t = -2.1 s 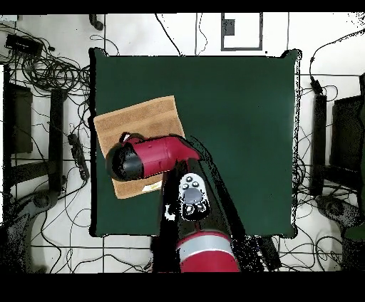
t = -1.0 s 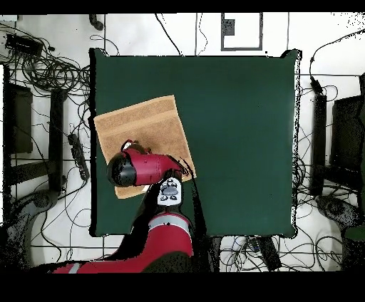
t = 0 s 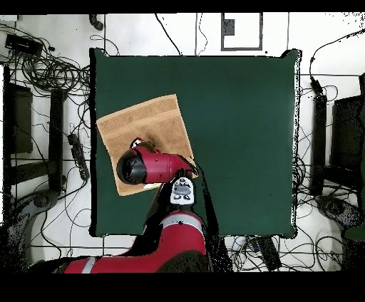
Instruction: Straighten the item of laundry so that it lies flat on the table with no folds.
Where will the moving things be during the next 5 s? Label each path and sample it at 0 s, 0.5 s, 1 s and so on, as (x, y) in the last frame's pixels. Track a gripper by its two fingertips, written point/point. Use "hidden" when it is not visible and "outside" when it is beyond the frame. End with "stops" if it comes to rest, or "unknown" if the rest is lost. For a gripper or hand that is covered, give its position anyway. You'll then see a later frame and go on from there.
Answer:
gripper: (152, 144)/(152, 144) (153, 149)/(153, 149) (164, 168)/(171, 173) (187, 183)/(195, 188) (189, 186)/(197, 190) (189, 186)/(197, 190) (189, 186)/(197, 190) (189, 185)/(197, 190) (189, 184)/(197, 190) stops

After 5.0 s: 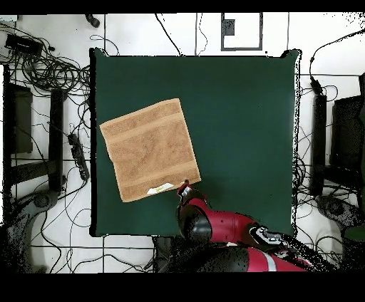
gripper: (189, 182)/(197, 188) (192, 184)/(197, 189) (194, 186)/(194, 186) (194, 186)/(194, 186) (211, 181)/(211, 181) (222, 177)/(224, 179) (214, 173)/(222, 180) (206, 173)/(215, 179) (198, 181)/(206, 187) (197, 181)/(205, 188) (203, 186)/(203, 186)

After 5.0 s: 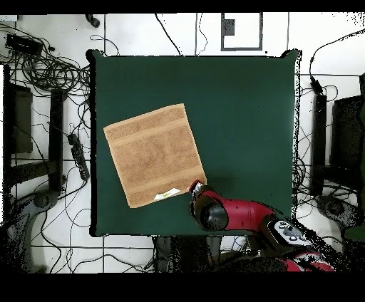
tan towel: (156, 156) (156, 156) (156, 156) (156, 156) (158, 157) (171, 162) (180, 164) stops
gripper: (203, 186)/(203, 186) (203, 186)/(203, 186) (203, 186)/(203, 186) (203, 186)/(203, 186) (206, 186)/(206, 186) (221, 184)/(221, 184) (234, 182)/(234, 182) (230, 176)/(237, 183) (230, 176)/(237, 183) (231, 174)/(238, 181) (240, 171)/(248, 178)

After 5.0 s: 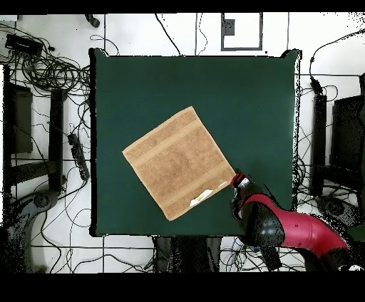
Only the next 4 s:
gripper: (242, 171)/(249, 178) (247, 167)/(255, 175) (250, 164)/(258, 171) (248, 161)/(257, 169) (245, 164)/(254, 172) (242, 168)/(250, 176) (240, 176)/(249, 183) (232, 180)/(242, 187) (237, 177)/(246, 185)

